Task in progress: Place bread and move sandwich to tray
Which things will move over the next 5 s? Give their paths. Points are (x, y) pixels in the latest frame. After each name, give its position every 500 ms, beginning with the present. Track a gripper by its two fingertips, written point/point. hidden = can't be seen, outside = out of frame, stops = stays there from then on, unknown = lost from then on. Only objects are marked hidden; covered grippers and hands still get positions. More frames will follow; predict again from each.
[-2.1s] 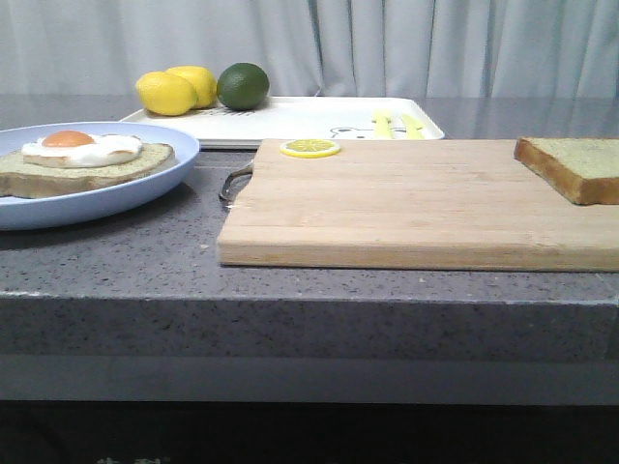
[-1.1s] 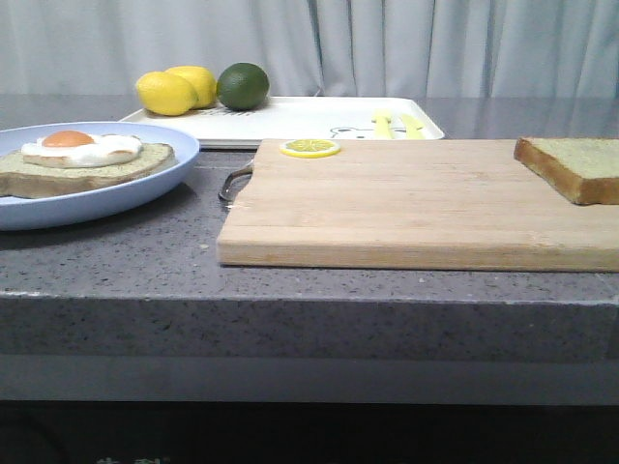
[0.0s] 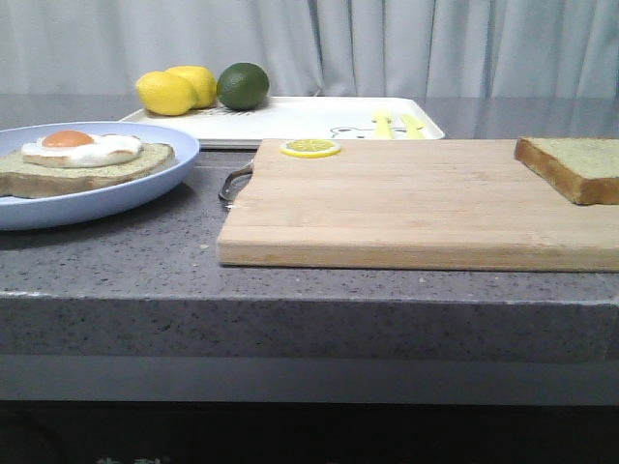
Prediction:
plain bread slice: (605, 169) (605, 169) (605, 169) (605, 169) (605, 169) (603, 169) (600, 165) (579, 127) (476, 14) hidden (61, 44)

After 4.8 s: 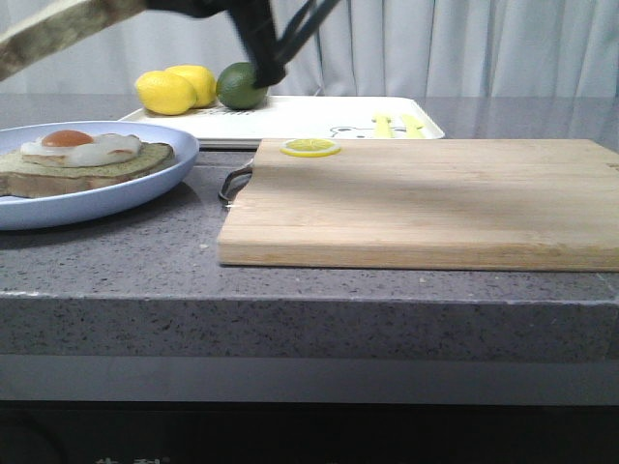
plain bread slice: (60, 31) (64, 65) (67, 99) (71, 122) (76, 126) (77, 128) stops
right gripper: (108, 0)/(128, 8) (85, 23)/(121, 52) (62, 46)/(115, 97) (48, 60)/(111, 124) outside outside outside outside outside outside outside

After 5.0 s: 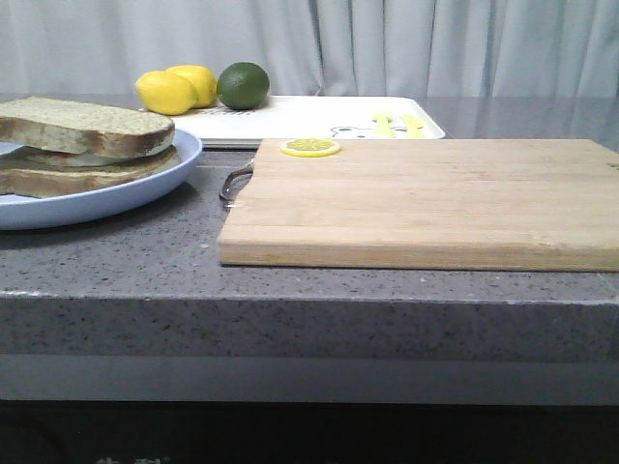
plain bread slice: (81, 127) (99, 51) (183, 48) (234, 58) (235, 81) stops
light blue plate: (66, 175) (91, 103) (175, 91) (227, 94) (227, 115) stops
egg-topped bread slice: (83, 170) (100, 101) (184, 89) (237, 91) (240, 110) stops
fried egg: (85, 149) (106, 79) (190, 71) (242, 77) (243, 99) stops
left gripper: outside outside outside (156, 94)/(135, 107) (165, 103)/(132, 126) outside outside outside outside outside outside

